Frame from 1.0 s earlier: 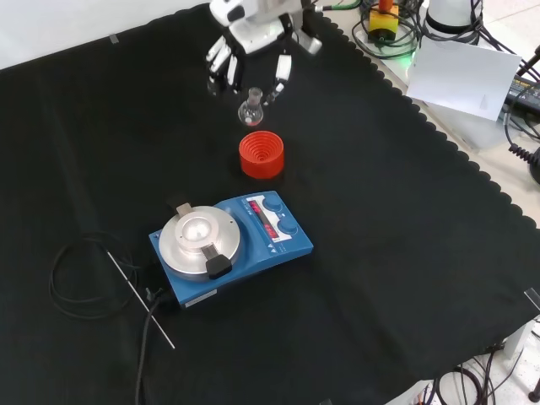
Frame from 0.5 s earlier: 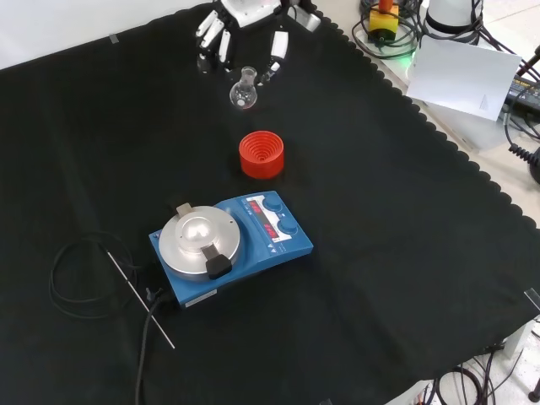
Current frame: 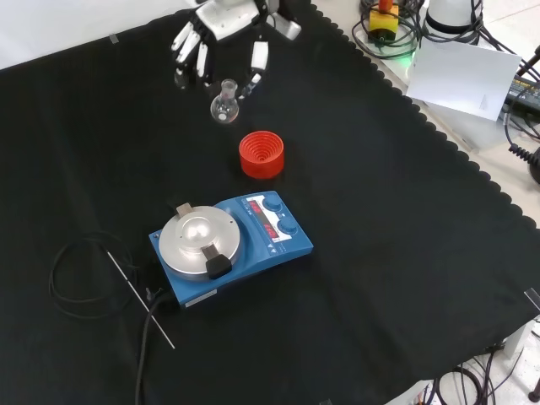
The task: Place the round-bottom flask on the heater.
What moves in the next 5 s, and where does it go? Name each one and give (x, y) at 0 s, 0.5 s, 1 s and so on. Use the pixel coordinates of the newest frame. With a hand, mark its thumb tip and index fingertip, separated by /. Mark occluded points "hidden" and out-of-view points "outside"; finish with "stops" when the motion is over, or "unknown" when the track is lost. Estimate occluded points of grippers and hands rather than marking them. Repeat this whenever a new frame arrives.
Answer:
clear round-bottom flask: (225, 104) (213, 133) (206, 163) (203, 186) (200, 199) (194, 210) (193, 219) (197, 220) stops
white five-fingered robot hand: (239, 97)/(212, 89) (227, 127)/(197, 121) (221, 156)/(190, 152) (217, 178)/(186, 176) (213, 191)/(183, 190) (208, 201)/(176, 204) (206, 208)/(175, 211) (210, 208)/(181, 212) (215, 208)/(185, 212) (219, 203)/(172, 211) (220, 188)/(167, 193)

